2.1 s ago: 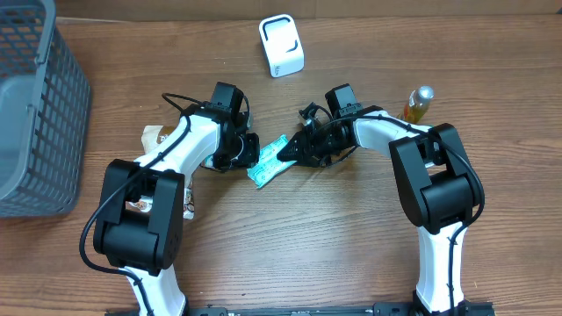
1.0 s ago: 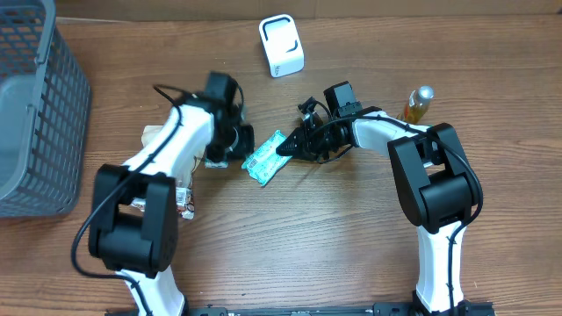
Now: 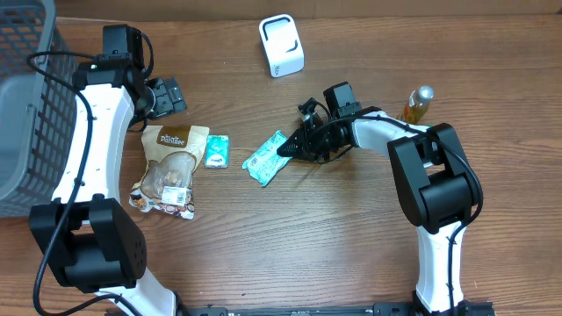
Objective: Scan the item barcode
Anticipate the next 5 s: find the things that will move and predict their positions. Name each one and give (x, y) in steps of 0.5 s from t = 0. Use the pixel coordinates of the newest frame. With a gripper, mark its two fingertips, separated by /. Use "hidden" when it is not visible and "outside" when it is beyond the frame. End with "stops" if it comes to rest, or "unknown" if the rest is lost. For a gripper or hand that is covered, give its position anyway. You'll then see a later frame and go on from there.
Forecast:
large teal flat packet: (268, 158) (268, 158) (268, 158) (269, 145) (271, 78) (263, 18) (266, 23) (268, 27) (271, 31) (275, 35) hidden
robot's right gripper: (281, 154)/(283, 154) (282, 154)/(283, 155) (282, 154)/(284, 155) (282, 153)/(283, 153) (292, 59)/(293, 58) (275, 9)/(276, 8) (279, 13)/(280, 12) (278, 21)/(279, 20) (276, 34)/(276, 33) (278, 46)/(278, 46) (285, 44)/(286, 44)

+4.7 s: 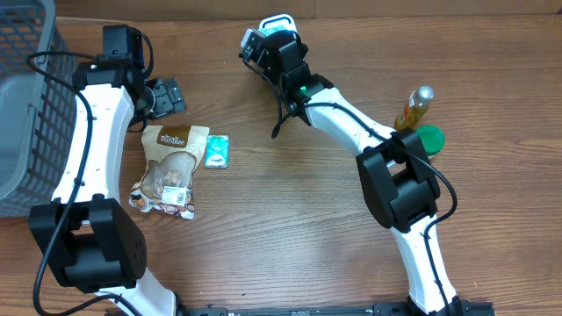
large teal flat packet: (277, 37) hidden hidden (316, 184) (318, 180) (318, 178) (317, 183) (317, 183) (317, 183) (318, 183) (342, 183)
robot's right gripper: (278, 46)/(279, 45) (300, 63)/(301, 63) (314, 167)/(315, 167) (321, 173)/(323, 172) (323, 165)/(326, 164) (303, 143)/(339, 135) (257, 163)/(297, 158) (265, 169)/(273, 169) (277, 177)/(283, 178) (285, 181)/(292, 182) (319, 174)/(329, 176)

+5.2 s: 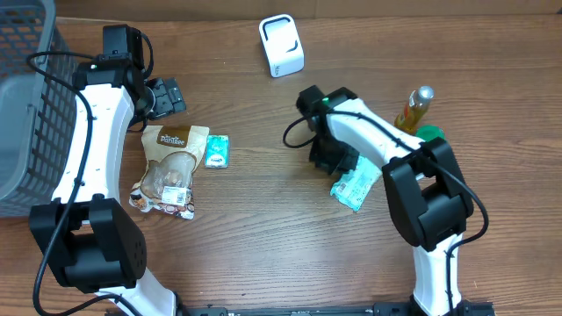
large teal flat packet: (357, 183) (362, 182) (367, 182) (372, 182) stops
robot's right gripper: (332, 169)/(344, 171) (326, 182)/(338, 183) (340, 192)/(356, 193) (316, 161)/(331, 162) (246, 145)/(262, 146) (224, 135)/(242, 135) (228, 135)/(244, 135) (220, 144)/(235, 144) (219, 150)/(233, 150) stops

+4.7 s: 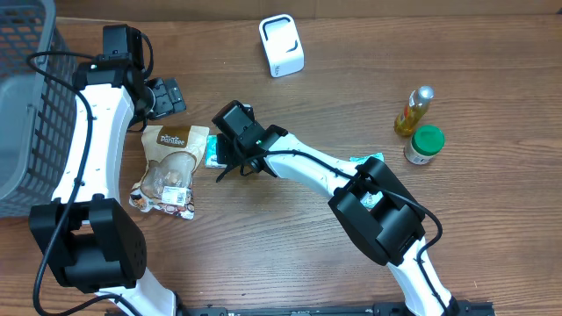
small teal tissue pack: (217, 151) (217, 151) (219, 151) (228, 149) (242, 150) (258, 165) (263, 169) (267, 170) (272, 169) (276, 165) (275, 166)
robot's right gripper: (222, 151)/(233, 150) (222, 150)/(232, 150) (227, 152)/(231, 152) (240, 150)/(240, 150) (247, 146)/(247, 146) (264, 165)/(264, 165) (270, 165)/(270, 166) (277, 167)/(277, 167) (284, 162)/(284, 162) stops

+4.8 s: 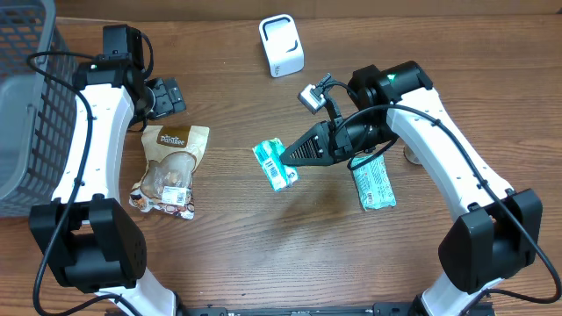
small teal tissue pack: (276, 164) (275, 169) (274, 173) (274, 174) (274, 169) (287, 158) (306, 87) (324, 16) hidden hidden hidden
robot's right gripper: (284, 161)/(284, 161) (284, 160)/(284, 160) (282, 169)/(282, 169) (283, 171)/(283, 171) (282, 165)/(282, 165) (293, 155)/(293, 155) (317, 86)/(317, 86) (334, 18)/(334, 18) (303, 9)/(303, 9) (287, 18)/(287, 18) (292, 23)/(292, 23)

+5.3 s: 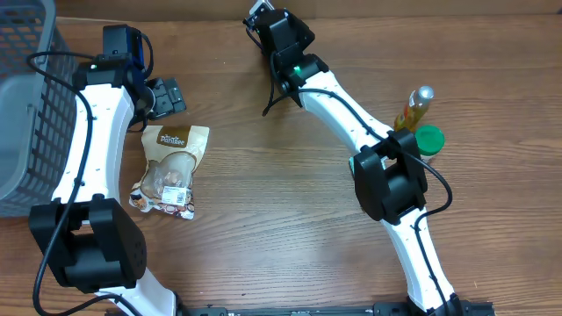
robot's right gripper: (291, 28)/(291, 28) (299, 27)/(300, 26) (332, 85)/(332, 85) (344, 150)/(345, 150) (347, 179)/(356, 178) (336, 170)/(364, 168) (315, 160)/(344, 161) (293, 141)/(331, 145) (298, 103)/(319, 109) (312, 62)/(323, 69) (309, 71)/(318, 79)

